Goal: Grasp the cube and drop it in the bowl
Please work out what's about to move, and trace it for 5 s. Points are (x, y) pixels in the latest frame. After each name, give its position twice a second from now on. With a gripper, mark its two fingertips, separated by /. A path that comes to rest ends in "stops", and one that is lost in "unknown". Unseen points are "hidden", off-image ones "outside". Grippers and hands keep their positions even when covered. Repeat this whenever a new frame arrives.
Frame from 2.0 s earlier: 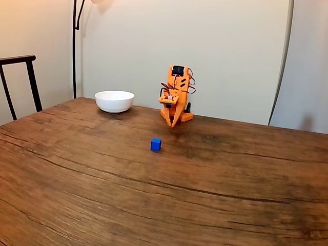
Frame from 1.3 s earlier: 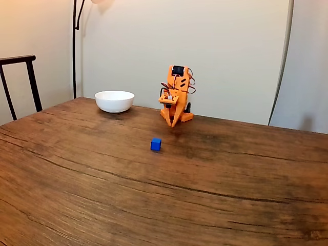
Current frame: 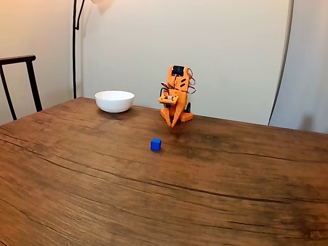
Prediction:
gripper: (171, 124)/(170, 124) (174, 124)/(174, 124) (176, 107)/(176, 107) (169, 93)/(169, 93) (162, 86)/(162, 86) (151, 90)/(150, 90) (152, 112)/(141, 111) (158, 127)/(138, 124) (163, 138)/(139, 134) (166, 145)/(142, 141) (166, 149)/(143, 145)

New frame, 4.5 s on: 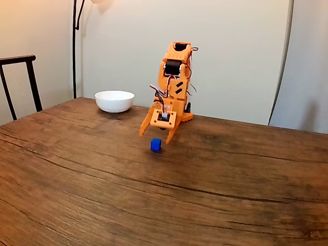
blue cube: (156, 144) (156, 144) (156, 144) (156, 144) (159, 145) (159, 145) (159, 145) (158, 145) (159, 145) (154, 133) (143, 116)
gripper: (166, 145)/(142, 141) (166, 149)/(143, 145) (166, 150)/(143, 146) (166, 154)/(143, 149) (165, 155)/(154, 153) (165, 155)/(155, 153) (161, 146)/(151, 143) (164, 153)/(149, 149) (162, 156)/(156, 155) (158, 146)/(152, 144) (128, 121)/(126, 119)

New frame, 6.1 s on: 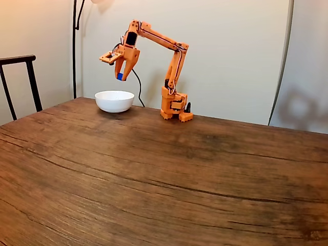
blue cube: (120, 77) (117, 85) (115, 92) hidden hidden hidden hidden hidden hidden hidden hidden
gripper: (107, 76)/(111, 77) (104, 83)/(108, 85) (103, 94)/(108, 96) (102, 92)/(114, 97) (103, 76)/(107, 78) (126, 76)/(127, 78) (150, 87)/(147, 87) (161, 103)/(159, 103) (168, 118)/(168, 118) (169, 123)/(169, 123) (169, 123)/(169, 123)

